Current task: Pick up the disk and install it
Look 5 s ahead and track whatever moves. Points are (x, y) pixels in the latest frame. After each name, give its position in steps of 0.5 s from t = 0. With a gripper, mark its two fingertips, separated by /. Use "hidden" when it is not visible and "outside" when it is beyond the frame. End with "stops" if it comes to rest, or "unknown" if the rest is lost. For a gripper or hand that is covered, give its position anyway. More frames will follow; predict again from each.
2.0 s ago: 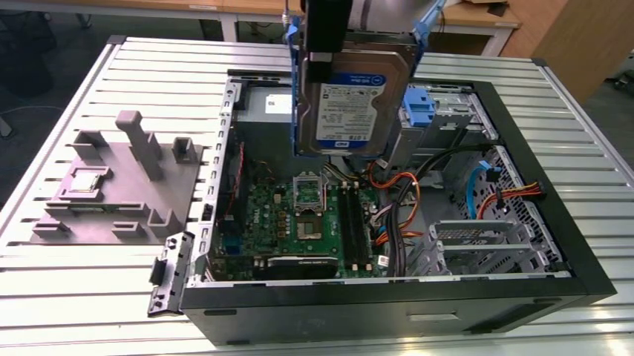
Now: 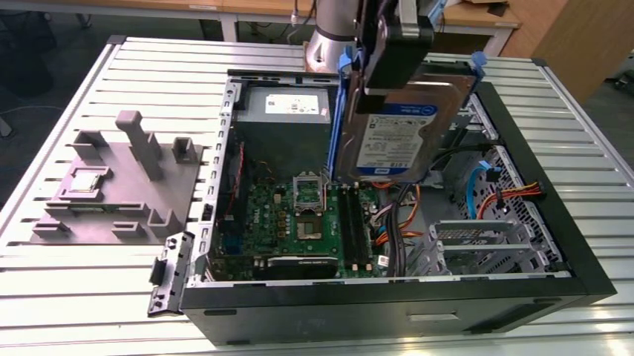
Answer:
hard disk in blue caddy: (400, 122) (412, 128) (425, 135) (437, 141) (449, 148) (462, 151) (479, 156) (497, 162) (508, 167) (514, 171) (516, 174)
gripper: (364, 90)/(367, 109) (379, 95)/(384, 116) (395, 97)/(401, 118) (399, 106)/(405, 128) (408, 116)/(415, 138) (426, 121)/(434, 144) (445, 126)/(453, 149) (468, 132)/(478, 155) (484, 137)/(495, 160) (492, 139)/(504, 162) (493, 141)/(504, 164)

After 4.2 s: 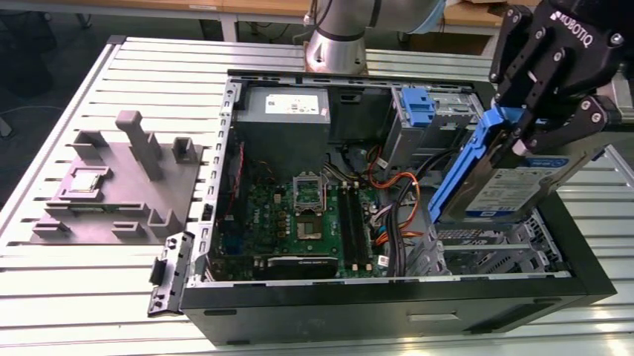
hard disk in blue caddy: (513, 169) (515, 172) (517, 175) (518, 178) (519, 182) (519, 188) (518, 191) (518, 193) (517, 194) (506, 207) (492, 222)
gripper: (490, 138)/(501, 161) (492, 139)/(504, 162) (494, 143)/(505, 167) (499, 148)/(510, 171) (499, 154)/(510, 177) (500, 159)/(511, 182) (499, 164)/(510, 187) (497, 167)/(508, 190) (496, 168)/(507, 191) (496, 167)/(507, 192) (494, 167)/(507, 197)

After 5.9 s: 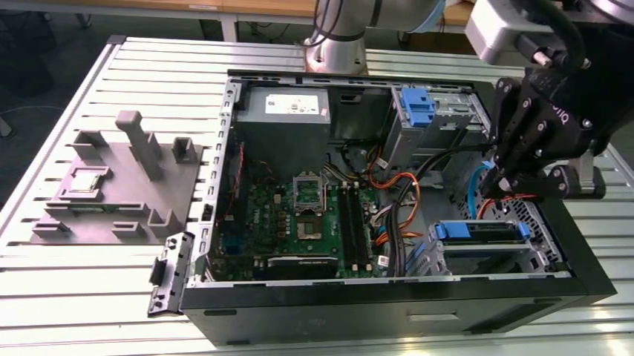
gripper: (490, 189)/(493, 195) (489, 195)/(489, 195) (489, 195)/(489, 195) (489, 195)/(489, 195) (492, 195)/(492, 195) (499, 195)/(499, 195) (505, 195)/(505, 195) (510, 195)/(510, 195) (514, 195)/(514, 195) (519, 195)/(519, 195) (520, 195)/(520, 195)

